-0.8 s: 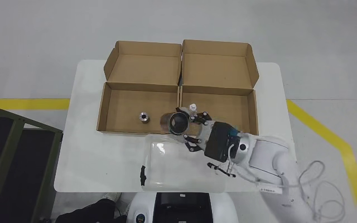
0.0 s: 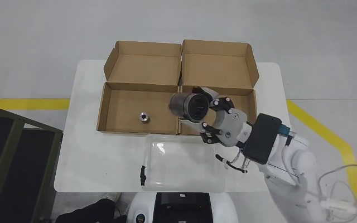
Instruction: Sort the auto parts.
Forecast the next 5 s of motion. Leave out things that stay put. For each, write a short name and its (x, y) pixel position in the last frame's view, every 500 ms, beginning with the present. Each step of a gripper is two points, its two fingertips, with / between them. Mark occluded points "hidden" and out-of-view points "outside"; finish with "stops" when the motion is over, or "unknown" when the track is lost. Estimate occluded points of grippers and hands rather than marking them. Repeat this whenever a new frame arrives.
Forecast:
dark metal cylindrical sleeve: (189, 106) (166, 124) (156, 132) (155, 119) (156, 111) (160, 115) (162, 116) hidden (162, 117) stops
robot's right gripper: (180, 119)/(194, 89) (159, 135)/(168, 110) (148, 141)/(156, 121) (148, 126)/(156, 110) (149, 117)/(157, 103) (152, 119)/(159, 105) (152, 121)/(160, 106) (144, 126)/(161, 93) (158, 125)/(180, 90) (194, 123)/(221, 93) (231, 123)/(264, 99)

